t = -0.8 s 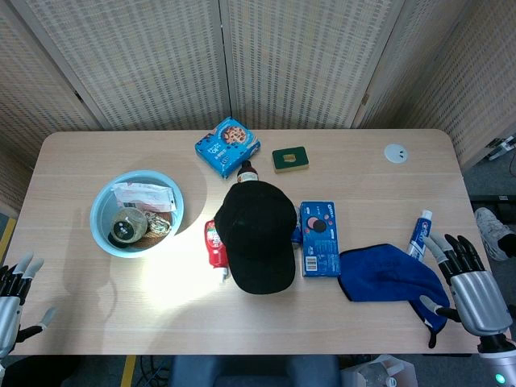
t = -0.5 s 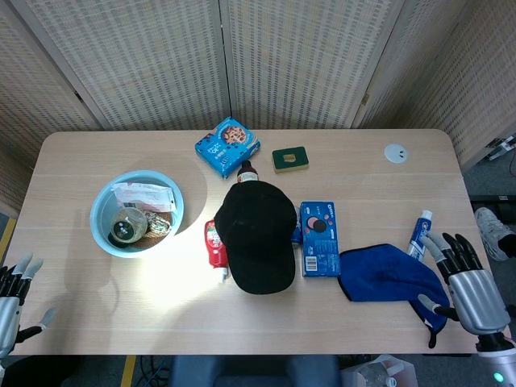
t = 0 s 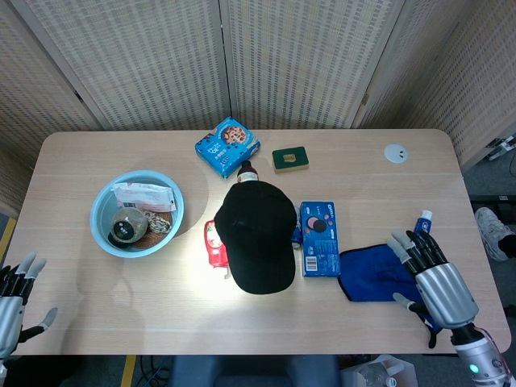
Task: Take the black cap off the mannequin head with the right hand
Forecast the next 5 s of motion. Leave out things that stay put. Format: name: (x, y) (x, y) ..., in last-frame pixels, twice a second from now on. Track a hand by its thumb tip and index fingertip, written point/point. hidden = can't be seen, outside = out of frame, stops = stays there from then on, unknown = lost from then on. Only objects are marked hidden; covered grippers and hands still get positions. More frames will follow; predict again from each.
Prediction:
black baseball cap: (256, 235) (256, 235) (256, 235) (256, 235) (256, 235) (256, 235) (253, 231) (251, 227) (252, 225) (254, 222) (248, 214)
right robot hand: (394, 294)/(387, 240) (350, 293)/(331, 245) (320, 294)/(294, 252) (302, 293)/(273, 256) (289, 290)/(258, 259) (276, 285)/(244, 260) (268, 280)/(237, 258) (262, 275)/(236, 259) (260, 271)/(244, 264) (260, 264)/(248, 261) (260, 249)/(249, 243)

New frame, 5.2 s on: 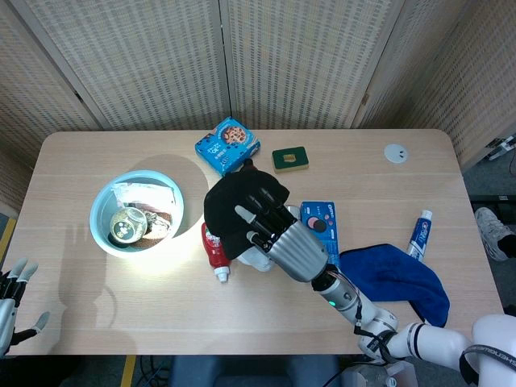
black baseball cap: (245, 210) (240, 175) (276, 153) (301, 154) (310, 173) (314, 190) (319, 203) (333, 211) stops
left robot hand: (48, 312)/(37, 264) (50, 313)/(39, 264) (51, 313)/(40, 265) (53, 314)/(42, 266) (53, 315)/(43, 267) (53, 316)/(43, 268) (55, 317)/(45, 268) (57, 316)/(48, 268) (55, 315)/(44, 267) (57, 311)/(47, 263) (60, 307)/(51, 258)
right robot hand: (260, 243)/(248, 235) (252, 206)/(243, 198) (286, 185)/(281, 174) (311, 182)/(310, 171) (321, 197)/(322, 185) (327, 214)/(329, 202) (334, 237)/(332, 218) (341, 251)/(328, 209) (346, 258)/(332, 213) (383, 267)/(372, 223) (422, 284)/(415, 237)

